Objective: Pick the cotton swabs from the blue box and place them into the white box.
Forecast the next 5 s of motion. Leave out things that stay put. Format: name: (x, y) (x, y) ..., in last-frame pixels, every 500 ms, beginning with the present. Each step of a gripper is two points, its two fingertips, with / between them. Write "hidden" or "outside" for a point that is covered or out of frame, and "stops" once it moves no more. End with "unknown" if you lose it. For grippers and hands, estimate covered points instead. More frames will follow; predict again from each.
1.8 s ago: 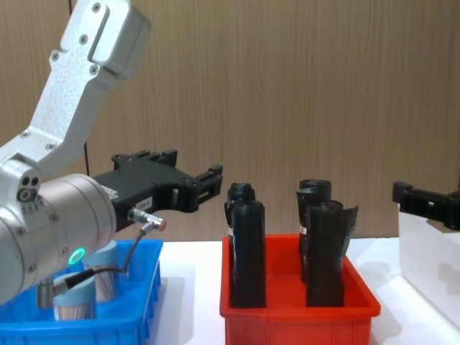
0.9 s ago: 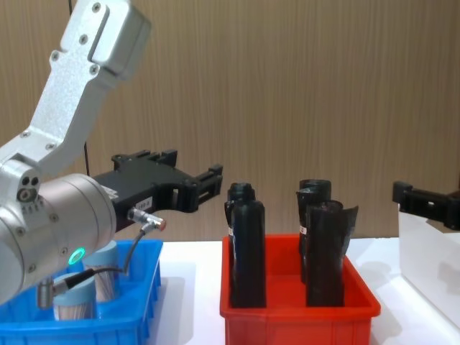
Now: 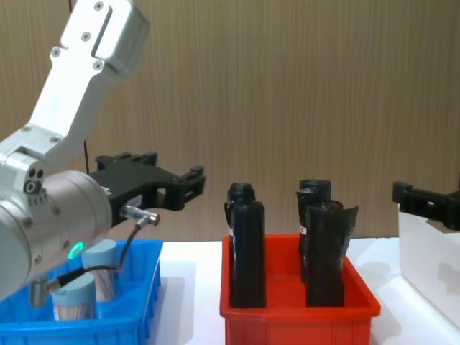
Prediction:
clear jar of swabs with blue lid: (75, 303) (75, 303) (75, 303) (75, 303) (75, 303) (75, 303) (75, 303) (75, 303) (76, 295) (95, 234) (143, 188)
left gripper: (152, 162)/(201, 180) (103, 170)/(169, 190) (63, 190)/(138, 206) (56, 212)/(128, 222) (50, 233)/(117, 239) (43, 253)/(109, 254) (43, 270)/(107, 271) (60, 282)/(102, 285) (65, 275)/(102, 279) (83, 211)/(122, 217) (137, 162)/(169, 169)

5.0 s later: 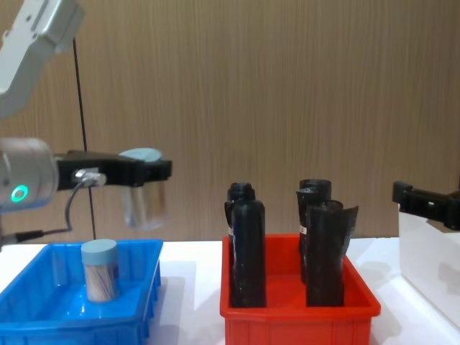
clear jar of swabs with blue lid: (143, 188) (181, 186) (220, 184) (238, 183) (244, 183) stops
left gripper: (137, 162)/(169, 169) (180, 159)/(207, 165) (224, 155)/(246, 161) (245, 154)/(264, 159) (250, 154)/(270, 159) stops
right gripper: (397, 194)/(459, 183) (397, 194)/(459, 183) (397, 194)/(459, 183) (397, 194)/(459, 183) (397, 194)/(459, 183) (379, 196)/(440, 184) (356, 199)/(416, 186) (333, 201)/(391, 189) (308, 202)/(364, 192) (283, 203)/(336, 197) (261, 206)/(311, 200)

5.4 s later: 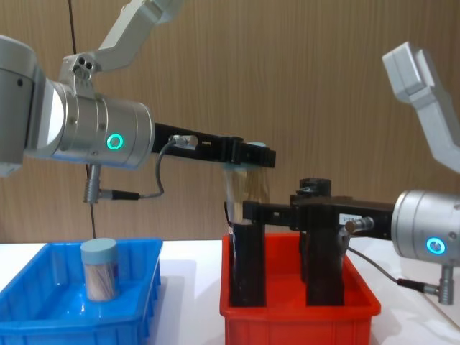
clear jar of swabs with blue lid: (247, 183) (247, 183) (247, 183) (245, 183) (246, 182) (248, 182) (249, 182) (261, 185) (274, 188) (279, 177) (297, 155)
left gripper: (253, 154)/(273, 159) (253, 154)/(273, 159) (253, 154)/(273, 159) (253, 154)/(273, 159) (250, 153)/(275, 159) (247, 152)/(277, 158) (243, 151)/(280, 158) stops
right gripper: (246, 211)/(293, 203) (236, 209)/(282, 202) (228, 207)/(274, 201) (227, 205)/(253, 201) (228, 204)/(249, 200) (229, 203)/(250, 199) (231, 202)/(252, 198) (243, 204)/(265, 201) (256, 206)/(278, 204) (261, 195)/(283, 194) (279, 174)/(302, 174)

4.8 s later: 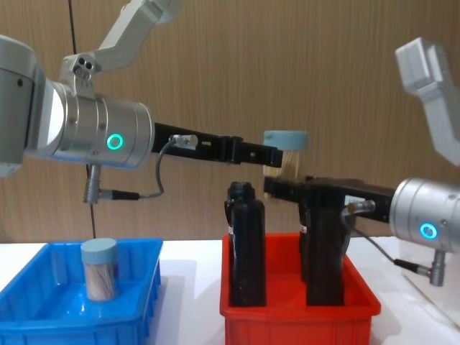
clear jar of swabs with blue lid: (284, 166) (317, 139) (365, 122) (427, 135) hidden hidden hidden hidden hidden hidden hidden
right gripper: (267, 185)/(289, 185) (298, 157)/(321, 159) (344, 140)/(367, 142) (405, 152)/(429, 154) outside outside outside outside outside outside outside

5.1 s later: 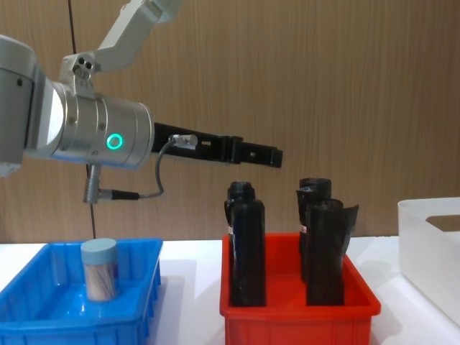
left gripper: (243, 151)/(280, 158) (226, 156)/(270, 166) (209, 162)/(260, 174) (189, 163)/(247, 181) (167, 158)/(232, 184) (162, 156)/(229, 182) stops
right gripper: outside outside outside (426, 170)/(459, 166) (400, 192)/(459, 181) (397, 194)/(459, 183) (397, 194)/(459, 183) (392, 196)/(457, 183) (376, 203)/(433, 189) (360, 209)/(409, 195) (345, 220)/(388, 206)

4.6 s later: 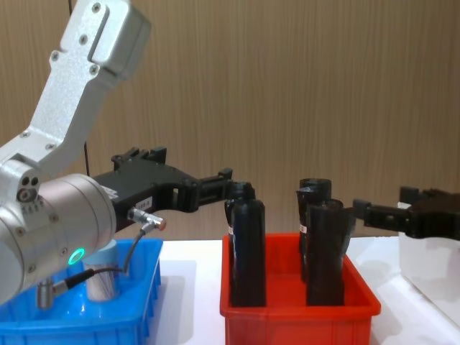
black roll of garbage bags: (327, 259) (327, 259) (327, 259) (327, 259) (327, 259) (327, 259) (327, 255) (333, 226) (347, 167) (396, 111) (446, 105)
right gripper: (356, 211)/(404, 196) (342, 222)/(385, 208) (329, 229)/(368, 216) (320, 232)/(359, 219) (314, 235)/(352, 221) (309, 237)/(341, 224) (309, 234)/(335, 223) (317, 203)/(342, 194) (335, 143)/(361, 137) (385, 86)/(412, 84) (433, 78)/(459, 78)

